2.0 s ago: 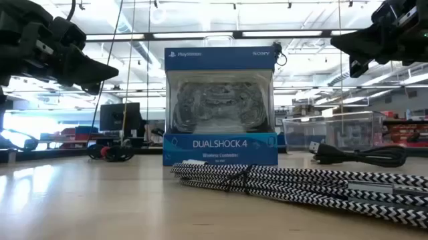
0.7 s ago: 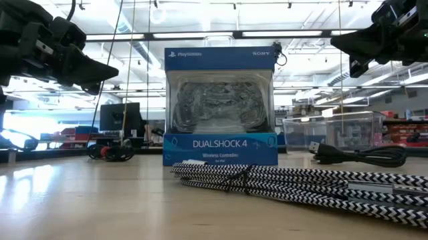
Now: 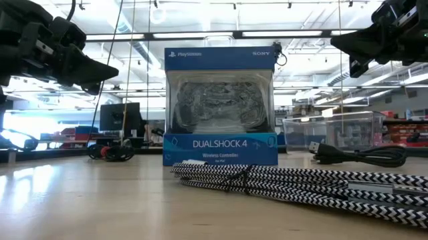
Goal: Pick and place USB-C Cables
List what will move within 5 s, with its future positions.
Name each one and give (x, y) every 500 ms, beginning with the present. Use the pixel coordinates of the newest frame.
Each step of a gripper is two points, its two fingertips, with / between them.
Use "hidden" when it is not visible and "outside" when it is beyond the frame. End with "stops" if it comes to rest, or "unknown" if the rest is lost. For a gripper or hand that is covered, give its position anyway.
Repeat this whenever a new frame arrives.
black USB cable: (359, 155) (359, 155) (359, 155) (359, 155) (359, 155) (359, 155) (359, 155) (359, 155) (357, 155) (360, 155) (358, 138)
robot's left gripper: (116, 73)/(115, 72) (116, 73)/(115, 72) (116, 73)/(115, 72) (118, 68)/(117, 68) (119, 52)/(118, 51) (122, 39)/(121, 38) (122, 64)/(121, 63) (121, 66)/(121, 66) (121, 69)/(120, 68) stops
robot's right gripper: (333, 41)/(332, 42) (333, 41)/(332, 42) (333, 41)/(332, 42) (333, 38)/(332, 39) (331, 33)/(330, 35) (318, 20)/(311, 37) (323, 76)/(316, 91) (361, 148)/(354, 153) (360, 161)/(353, 161) (363, 161)/(359, 161) (372, 142)/(369, 143)

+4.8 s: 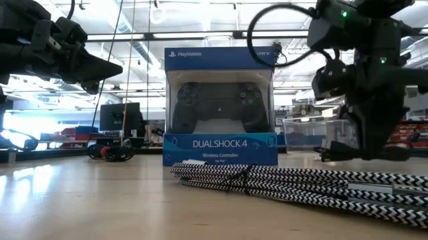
black USB cable: (363, 152) (351, 117) (320, 81) (320, 95) (324, 116) (326, 136) (328, 148) stops
robot's left gripper: (121, 71)/(120, 70) (121, 71)/(120, 70) (121, 71)/(120, 70) (121, 71)/(120, 70) (120, 76)/(119, 75) (120, 76)/(119, 75) (120, 76)/(119, 75) (120, 76)/(119, 75) (120, 76)/(119, 75) (117, 79)/(117, 78) (121, 59)/(120, 58)
robot's right gripper: (372, 155)/(369, 156) (358, 121)/(357, 122) (312, 78)/(313, 78) (321, 99)/(323, 99) (329, 121)/(330, 120) (328, 120)/(329, 119) (329, 117)/(332, 115) (328, 82)/(332, 85) (370, 59)/(374, 68) outside outside

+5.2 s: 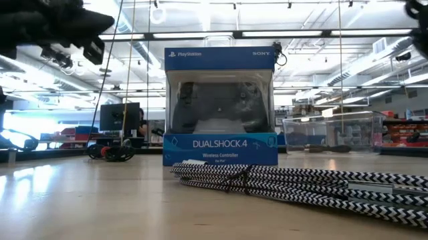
red cable bundle: hidden hidden hidden hidden (376, 64) (352, 68) (325, 88) (318, 106) (312, 123) (305, 135) (306, 135)
robot's left gripper: (112, 22)/(111, 21) (112, 54)/(110, 53) (113, 48)/(112, 47) (113, 49)/(112, 47) (119, 45)/(118, 43) (124, 36)/(124, 35) (132, 22)/(131, 21) (142, 48)/(142, 48) (141, 53)/(141, 52) stops
robot's right gripper: outside outside outside outside (380, 74)/(380, 74) (336, 68)/(337, 68) (304, 85)/(304, 85) (313, 113)/(313, 113) (313, 120)/(315, 119) (312, 120)/(314, 119) (305, 128)/(306, 127)

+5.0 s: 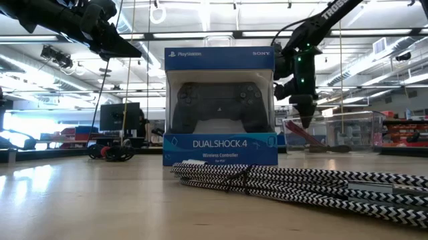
red cable bundle: (306, 135) (306, 136) (314, 135) (338, 129) (322, 144) stops
black cable with red strap: (111, 153) (111, 153) (111, 153) (111, 153) (111, 153) (111, 153) (111, 153) (111, 153) (111, 153) (114, 148) (120, 136)
robot's left gripper: (140, 54)/(140, 53) (140, 54)/(140, 54) (140, 55)/(140, 54) (140, 55)/(140, 54) (140, 55)/(140, 54) (140, 53)/(140, 53) (138, 59)/(138, 59) (129, 100)/(126, 100) (112, 136)/(103, 140) (115, 150)/(106, 154) (126, 148)/(124, 149)
robot's right gripper: (305, 128)/(306, 127) (301, 132)/(301, 132) (313, 130)/(313, 130) (329, 119)/(329, 119) (322, 122)/(325, 120) (288, 99)/(293, 98) (261, 94)/(264, 95) (260, 94)/(262, 94) (263, 95)/(265, 95) (274, 97)/(275, 97) (275, 97)/(276, 97)

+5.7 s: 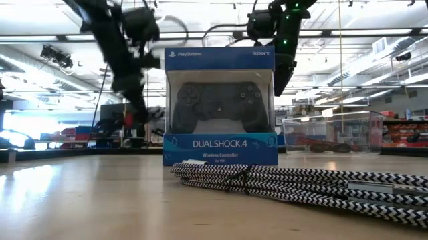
black cable with red strap: (130, 120) (182, 48) (201, 3) (204, 1) (210, 2) (219, 5) (263, 42) (307, 78) (326, 120) (324, 146) (324, 147)
robot's left gripper: (145, 109)/(145, 109) (193, 11)/(193, 11) outside outside outside outside (192, 7)/(192, 2) (178, 32)/(179, 28) (176, 35)/(176, 30) (167, 43)/(167, 39) (148, 74)/(149, 71)
robot's right gripper: (277, 95)/(278, 95) (244, 42)/(246, 45) outside/(221, 3) outside outside outside (274, 54)/(275, 55) (317, 92)/(319, 92) (328, 108)/(331, 108) (327, 107)/(333, 107) (296, 61)/(301, 67)

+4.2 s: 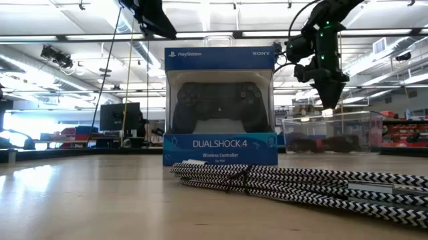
robot's left gripper: (173, 38)/(173, 34) (157, 56)/(157, 53) (143, 68)/(144, 65) (106, 39)/(103, 27) outside (28, 0)/outside outside outside outside outside outside
robot's right gripper: (327, 109)/(333, 108) (323, 97)/(330, 98) (288, 42)/(291, 51) (295, 10)/(292, 26) outside/(317, 5) outside outside/(362, 25) outside/(369, 29) outside/(375, 28) outside/(378, 23) outside/(375, 21)

